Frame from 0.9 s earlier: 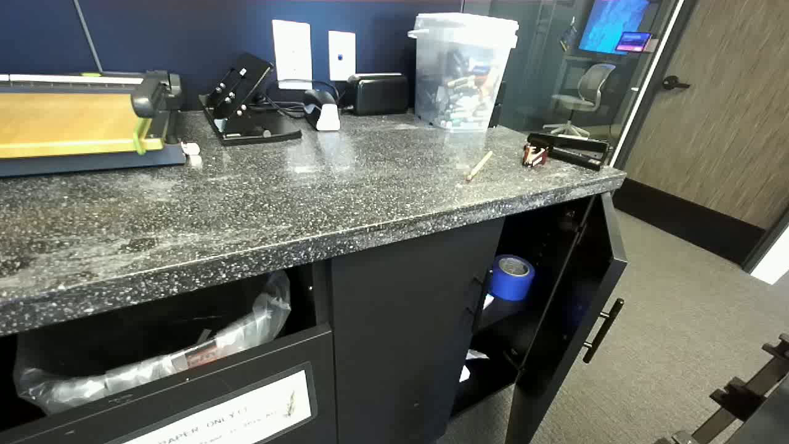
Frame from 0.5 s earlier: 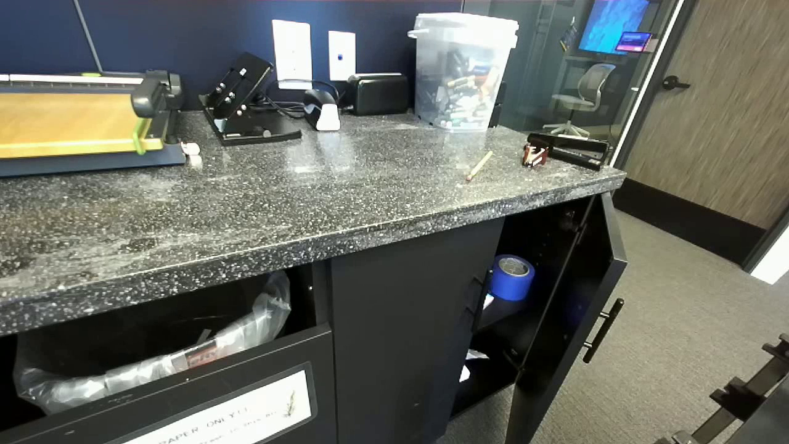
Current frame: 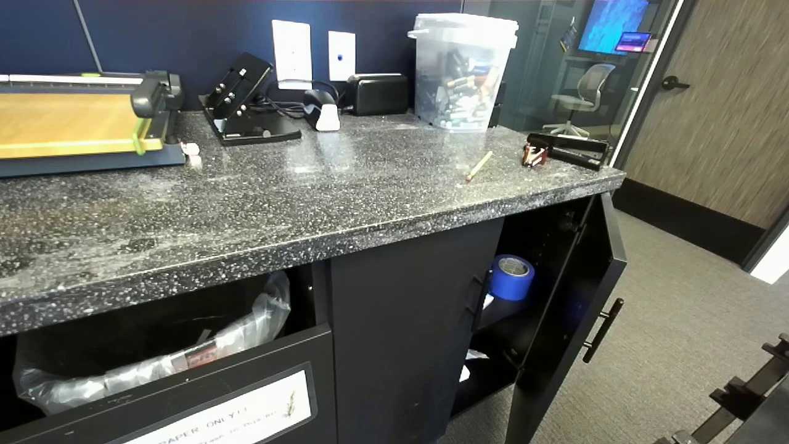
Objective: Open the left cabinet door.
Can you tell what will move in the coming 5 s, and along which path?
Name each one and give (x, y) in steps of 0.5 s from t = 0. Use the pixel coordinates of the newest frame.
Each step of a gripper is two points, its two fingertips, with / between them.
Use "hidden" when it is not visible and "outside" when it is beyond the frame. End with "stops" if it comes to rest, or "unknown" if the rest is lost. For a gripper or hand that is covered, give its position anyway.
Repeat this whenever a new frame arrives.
black cabinet door: (407, 338) (407, 338) (407, 338) (407, 338) (407, 338) (407, 338) (407, 338) (407, 338) (412, 344) (418, 351) (422, 355)
gripper: outside outside (619, 239)/(554, 246) (539, 273)/(485, 278) (520, 289)/(471, 295) (510, 292)/(464, 296) (496, 291)/(468, 293) (485, 293)/(476, 294) (508, 326)/(498, 327) (520, 364)/(509, 367) (551, 364)/(528, 373)

